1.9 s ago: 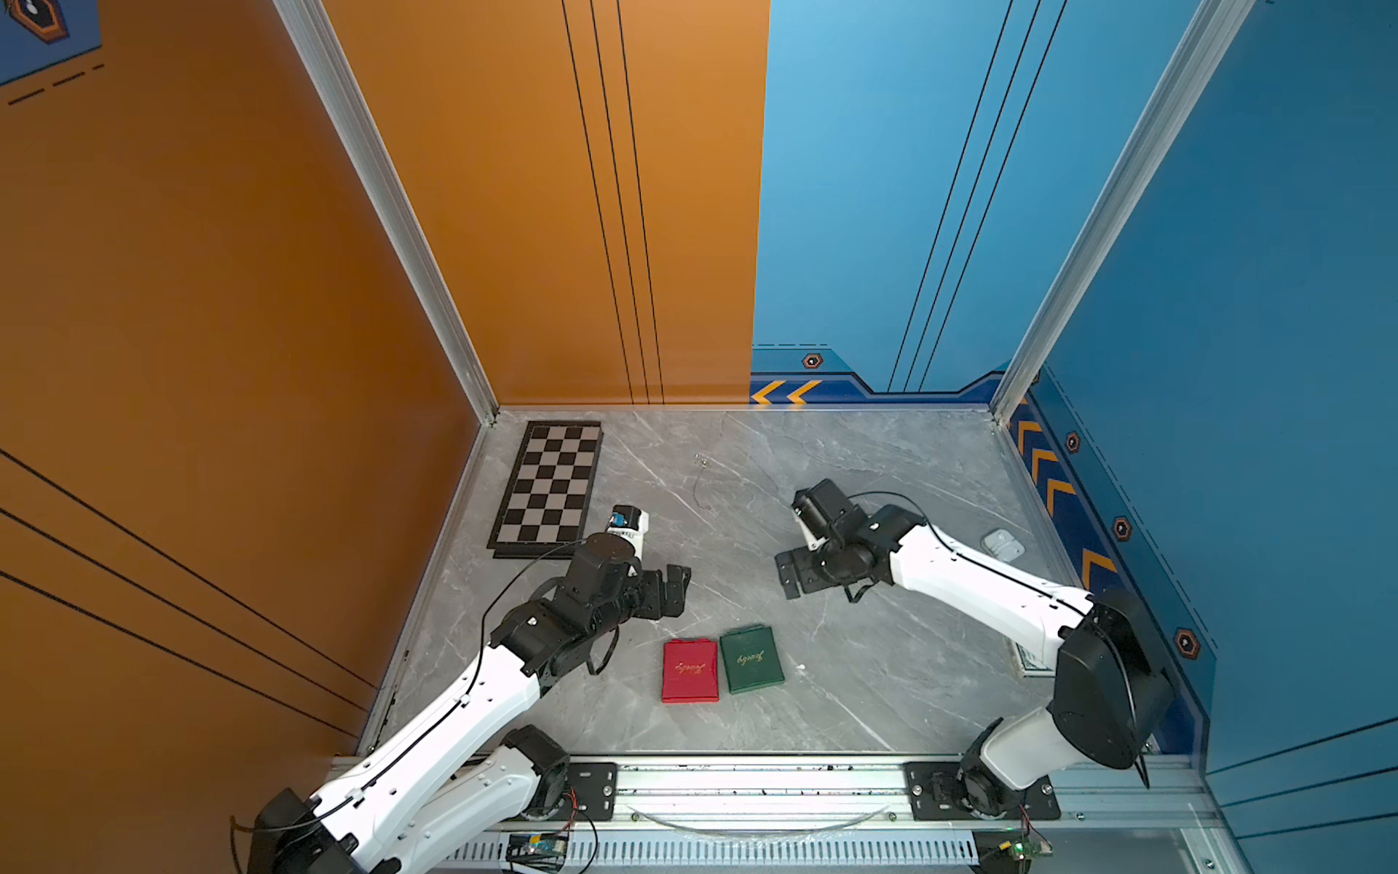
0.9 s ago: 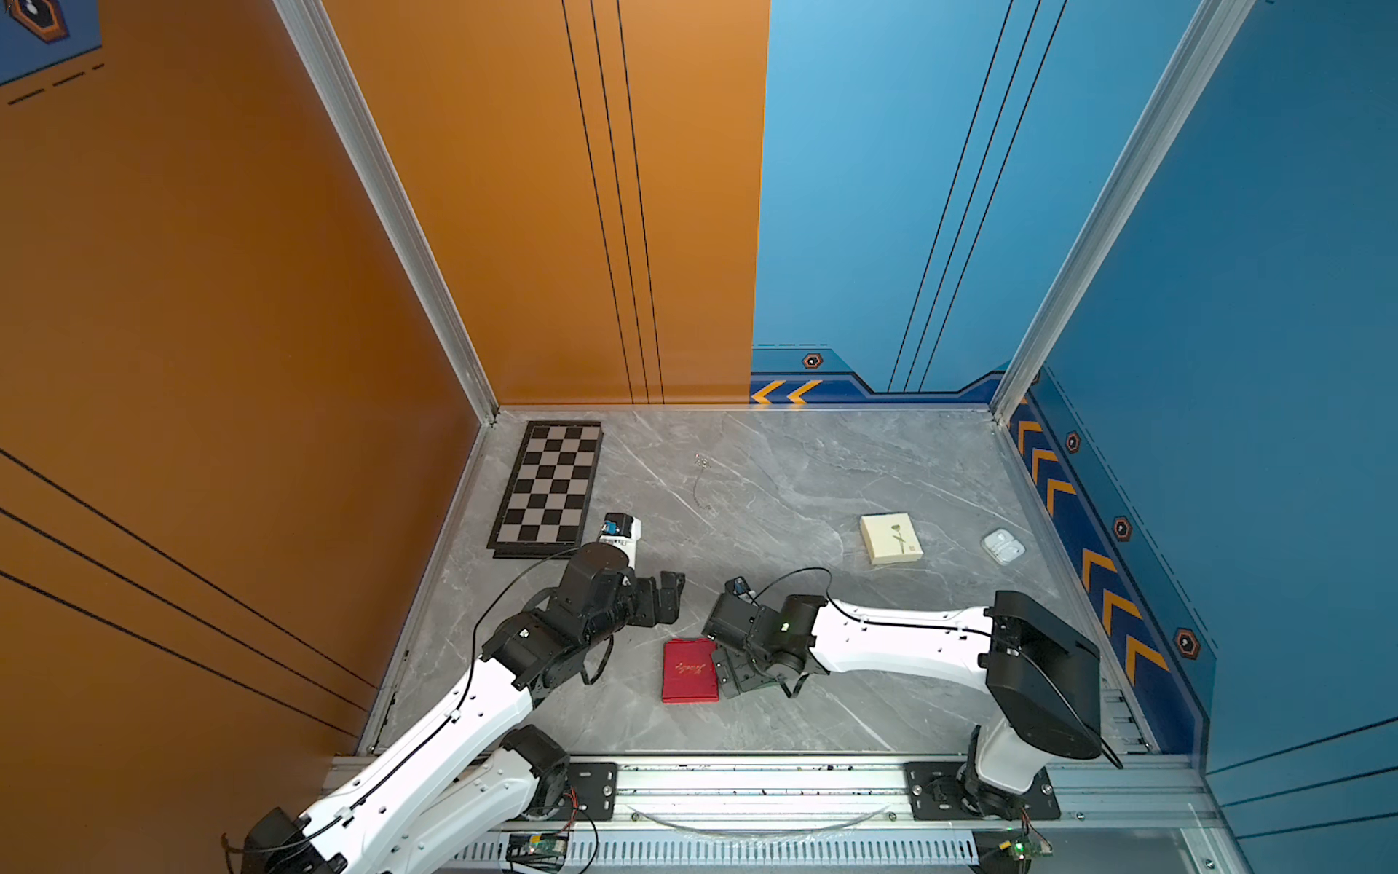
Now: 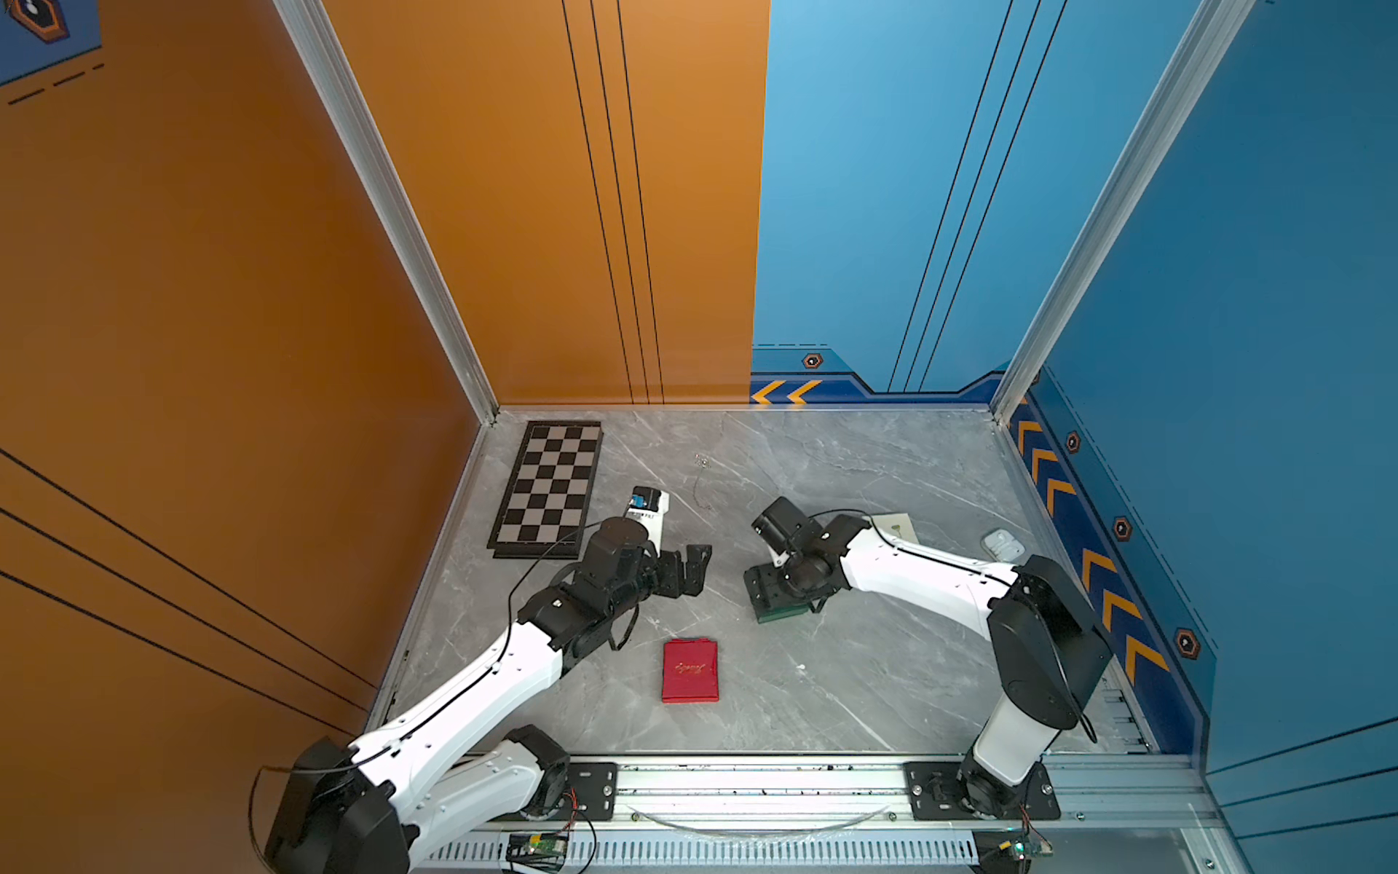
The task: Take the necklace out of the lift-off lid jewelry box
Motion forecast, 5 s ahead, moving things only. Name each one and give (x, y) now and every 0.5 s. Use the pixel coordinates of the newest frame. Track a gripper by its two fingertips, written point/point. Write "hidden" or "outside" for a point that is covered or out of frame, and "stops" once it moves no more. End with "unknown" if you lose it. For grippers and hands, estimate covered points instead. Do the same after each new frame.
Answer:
green jewelry box lid: (780, 592) (797, 538) (786, 544) (779, 565) stops
green jewelry box base: (780, 594) (797, 540) (786, 546) (777, 570) (774, 578) stops
robot's left gripper: (658, 542)/(710, 551) (727, 559)/(767, 592) (750, 587)/(781, 635) (736, 567)/(773, 614) stops
robot's right gripper: (753, 601)/(796, 591) (777, 544)/(817, 535) (768, 553)/(806, 541) (760, 580)/(796, 564) (758, 584)/(795, 568) (752, 592)/(788, 574) stops

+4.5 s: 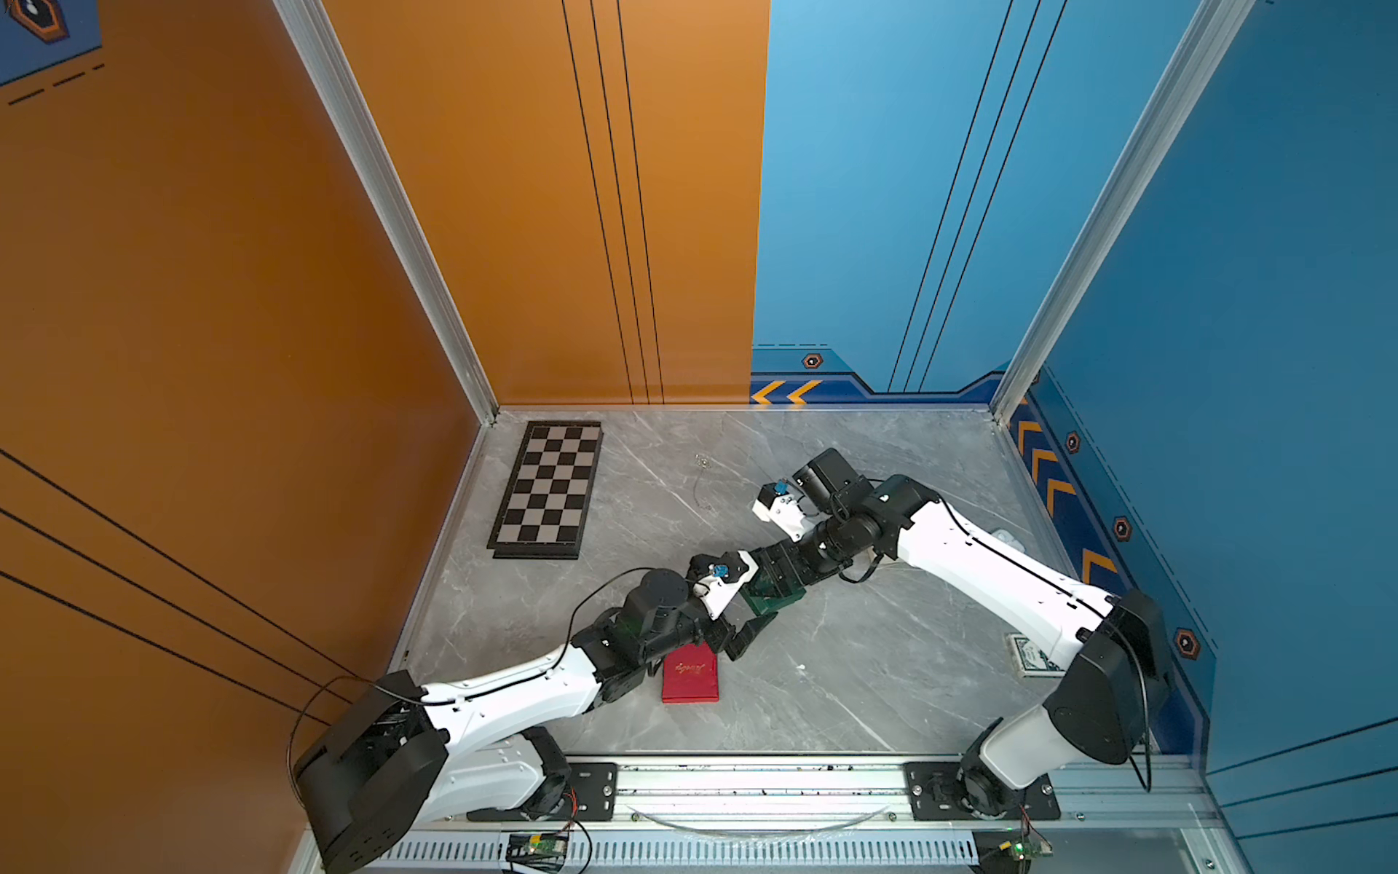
green jewelry box lid: (773, 575) (772, 573) (771, 571) (790, 549) (823, 544) (837, 575) (833, 587) stops
robot's right gripper: (751, 591)/(785, 576) (749, 589)/(783, 575) (751, 584)/(784, 573) (763, 563)/(796, 556) (807, 551)/(845, 549) (815, 588)/(857, 585) (806, 587)/(856, 582) (803, 557)/(830, 555) (777, 568)/(799, 564) (774, 574)/(778, 574) (775, 567)/(776, 567)

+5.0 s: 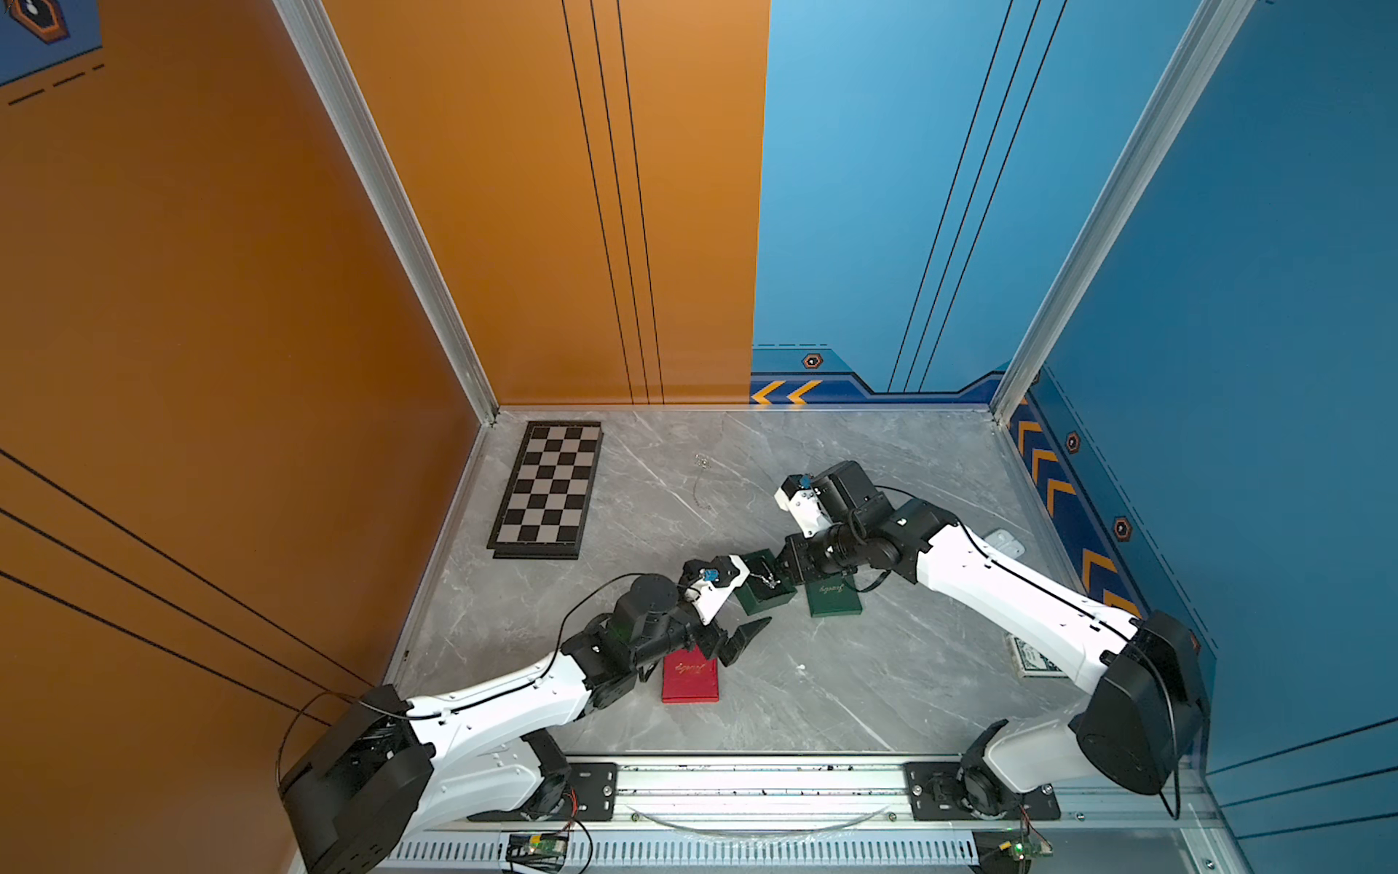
robot's left gripper: (734, 571)/(768, 619) (704, 568)/(747, 606) (665, 562)/(717, 588) (663, 565)/(715, 591) (661, 565)/(713, 590) (656, 562)/(709, 585) (653, 562)/(706, 586) (653, 567)/(703, 588) (667, 570)/(714, 589) (704, 576)/(741, 593) (717, 568)/(743, 579)
robot's right gripper: (775, 567)/(776, 567) (782, 555)/(783, 555) (773, 572)/(778, 571) (764, 562)/(780, 558) (747, 584)/(768, 576) (740, 589)/(764, 578) (747, 588)/(758, 583) (750, 578)/(757, 575) (752, 557)/(759, 555) (749, 553)/(756, 551) (739, 558)/(746, 556)

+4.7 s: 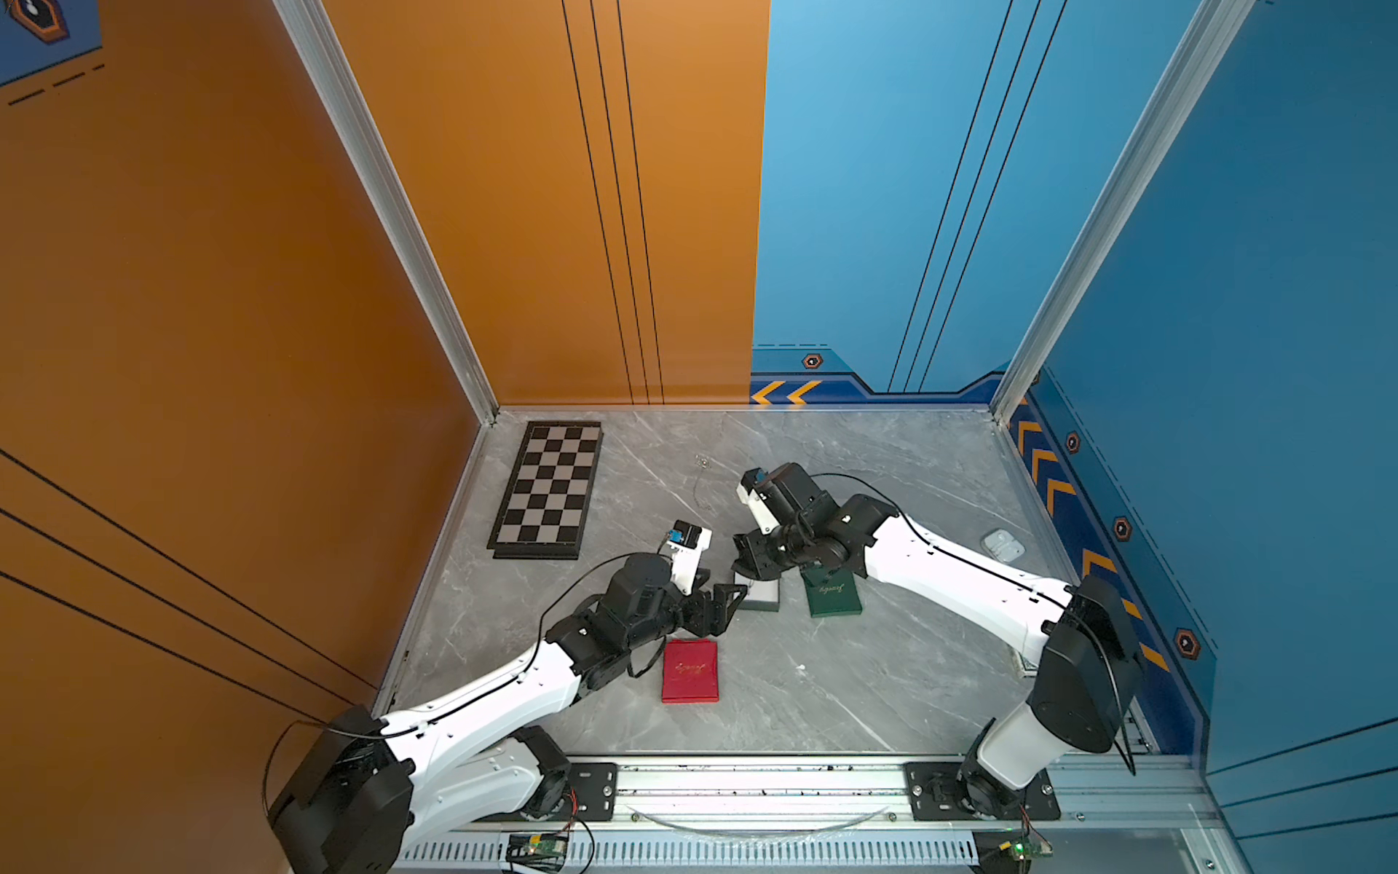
black foam insert: (756, 553) (751, 557) (746, 561) (742, 564) (739, 564) (738, 565) (737, 566) (736, 566) stops
robot's left gripper: (711, 573)/(745, 589) (722, 567)/(741, 575) (728, 563)/(740, 568) (723, 563)/(742, 570) (733, 567)/(733, 568) (730, 571)/(730, 572) (725, 571)/(726, 571) (722, 569)/(723, 569) stops

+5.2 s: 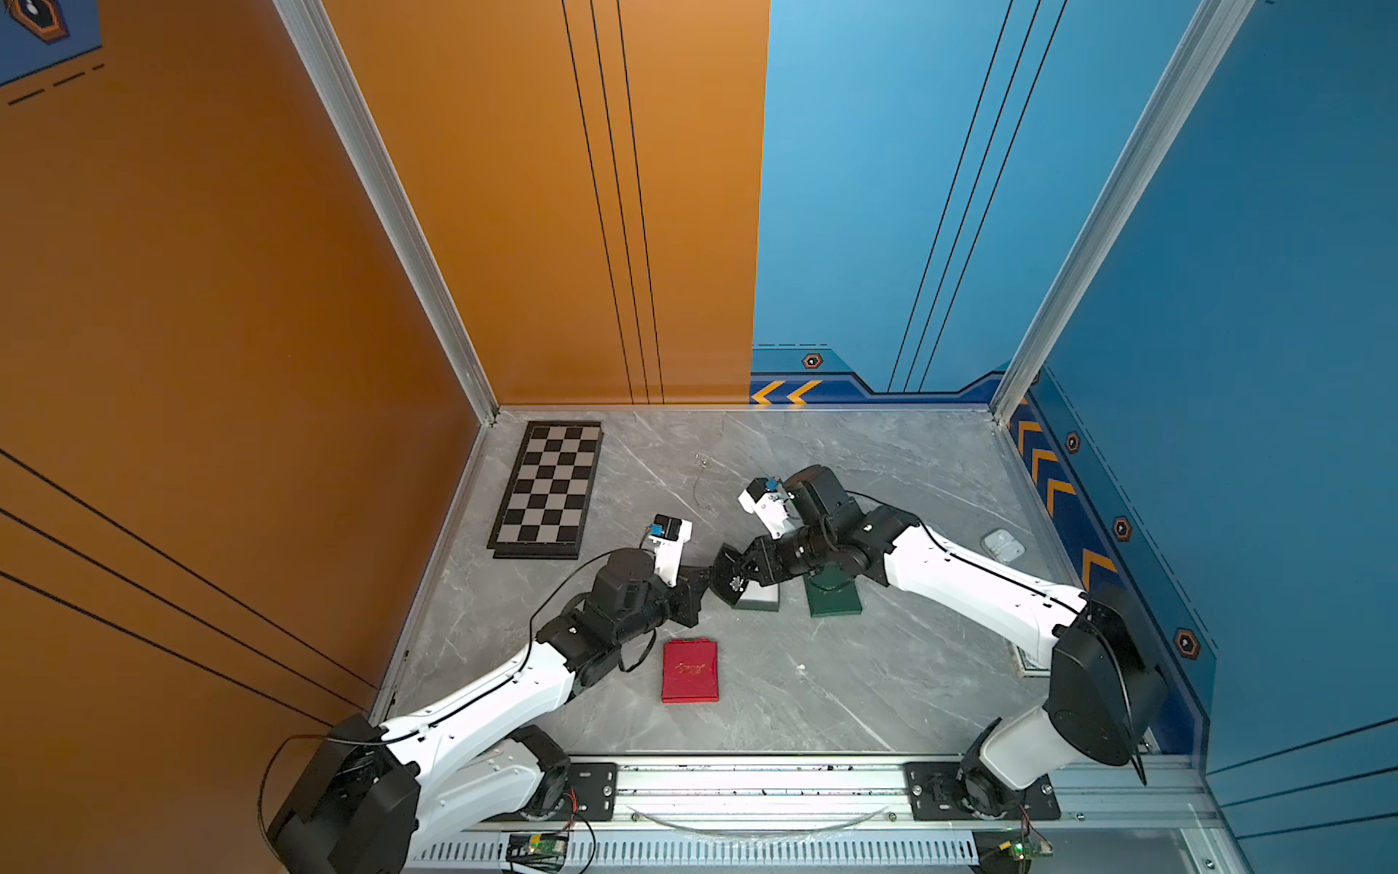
black foam insert: (727, 575) (727, 579) (732, 575) (733, 576) (735, 581) (741, 587) (721, 581) (674, 565) (666, 570) (658, 574) (680, 575)
thin silver necklace: (736, 572) (743, 568) (743, 533) (755, 522) (759, 503) (757, 486) (753, 482) (746, 485) stops
robot's left gripper: (713, 572)/(713, 572) (708, 577)/(708, 577) (712, 577)/(713, 577) (715, 579)/(715, 579) (717, 583)/(717, 583) (727, 594)/(727, 595) (711, 584)/(711, 585) (647, 573)/(648, 573) (638, 576)/(639, 576) (643, 581)/(644, 582) (669, 579)/(669, 579)
robot's right gripper: (735, 570)/(737, 569) (743, 550)/(744, 549) (756, 512)/(757, 512) (764, 493)/(766, 493) (765, 477)/(767, 477) (765, 467)/(766, 467) (761, 457)/(762, 457) (751, 463)/(753, 463) (743, 463)/(745, 463) (742, 442)/(750, 444) (761, 456)/(777, 461)

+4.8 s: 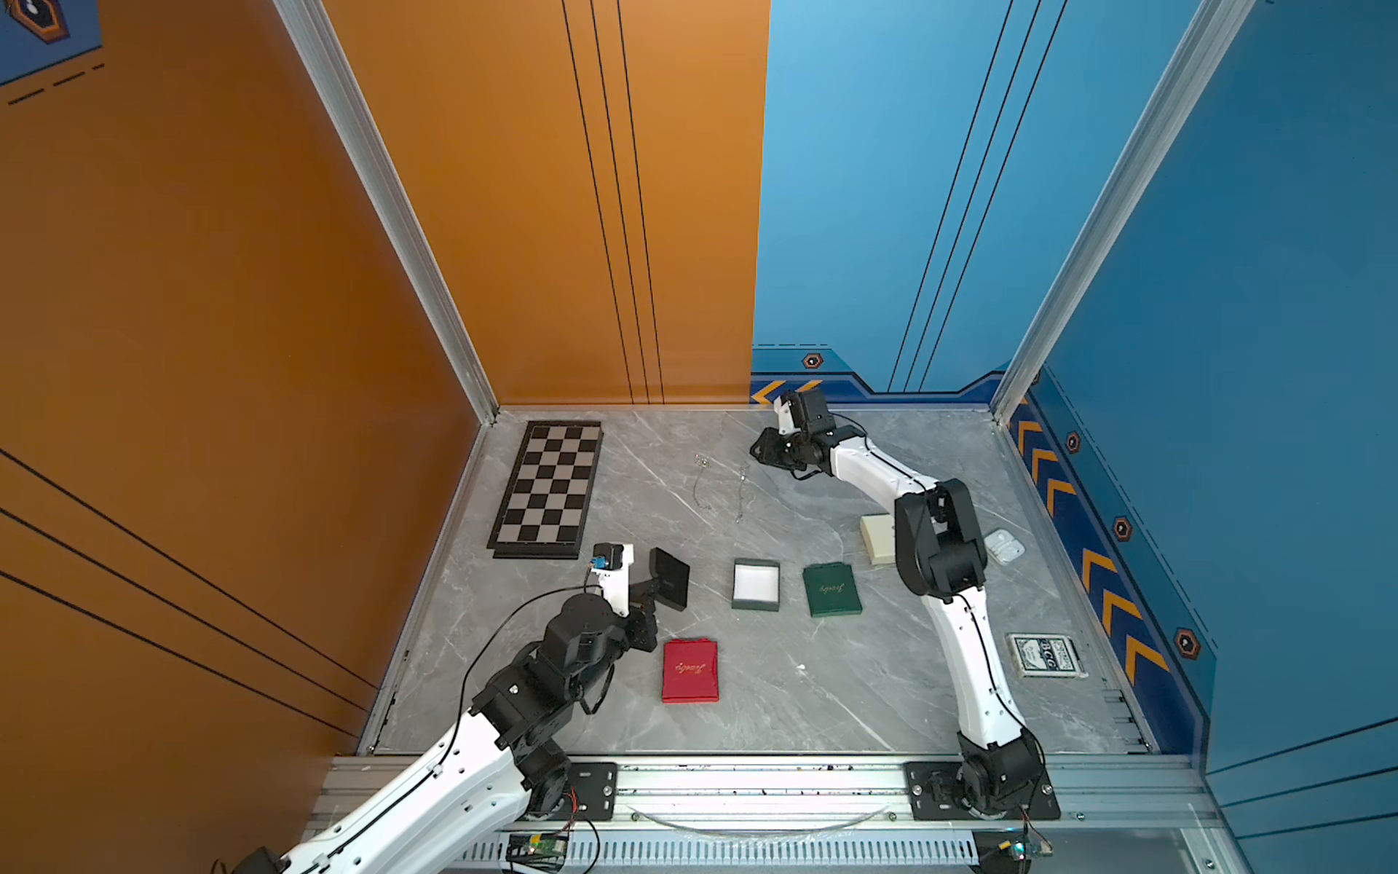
black foam insert: (668, 577) (698, 571) (728, 565) (758, 559) (758, 555) (766, 561) (763, 568) stops
robot's left gripper: (657, 584)/(657, 584) (694, 571)/(694, 571) (737, 566)/(737, 566) (749, 562)/(749, 562) (749, 560)/(750, 560) (731, 556)/(749, 559) (698, 561)/(717, 562) (711, 573)/(726, 575) (723, 576)/(738, 578) (734, 584)/(746, 585) (742, 585)/(746, 585)
robot's right gripper: (751, 449)/(763, 453) (769, 488)/(789, 495) (752, 554)/(777, 565) (753, 550)/(772, 564) (757, 552)/(763, 557) (771, 560)/(773, 561) (765, 567)/(767, 568) (761, 571)/(763, 572) stops

